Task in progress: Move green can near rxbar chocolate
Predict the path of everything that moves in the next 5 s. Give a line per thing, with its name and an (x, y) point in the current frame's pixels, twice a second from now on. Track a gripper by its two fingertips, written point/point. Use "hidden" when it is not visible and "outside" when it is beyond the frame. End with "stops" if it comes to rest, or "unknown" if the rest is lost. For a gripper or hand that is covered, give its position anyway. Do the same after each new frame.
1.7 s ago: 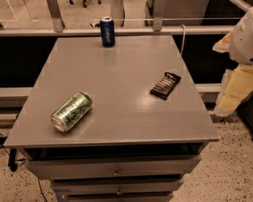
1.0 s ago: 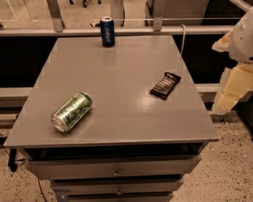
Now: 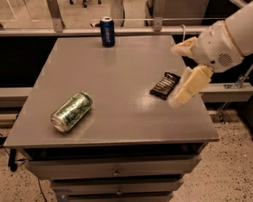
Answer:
green can: (72, 112) (72, 112) (72, 112) (72, 112) (72, 112) (72, 112) (72, 112) (72, 112) (72, 112) (67, 108) (73, 90)
robot gripper with yellow fingers: (172, 50)/(172, 105) (138, 49)/(141, 114) (124, 48)/(130, 117) (113, 49)/(124, 118) (87, 54)/(111, 120) (69, 65)/(103, 120) (51, 75)/(95, 120) (46, 84)/(95, 120) (46, 92)/(94, 120) (54, 97)/(84, 112) (65, 81)/(87, 92)

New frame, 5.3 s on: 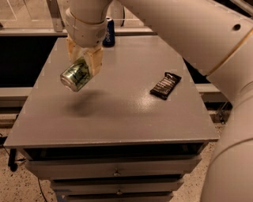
green can: (79, 73) (87, 75) (111, 81) (137, 85) (154, 83) (157, 78) (153, 73) (151, 71) (150, 69) (150, 69) (149, 68)
robot gripper with yellow fingers: (73, 64)/(94, 75) (81, 66)/(102, 77) (106, 73)/(123, 85) (134, 77)/(148, 91) (152, 75)/(164, 90) (154, 70)/(166, 84) (151, 65)/(162, 79) (148, 63)/(160, 76) (147, 62)/(159, 75) (146, 61)/(158, 74) (146, 59)/(157, 74)

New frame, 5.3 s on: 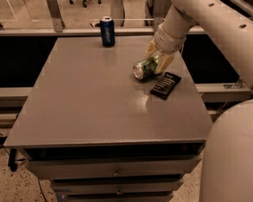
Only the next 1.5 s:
robot gripper with yellow fingers: (145, 59)/(157, 73) (142, 48)/(168, 80) (140, 44)/(172, 82) (151, 42)/(181, 83)

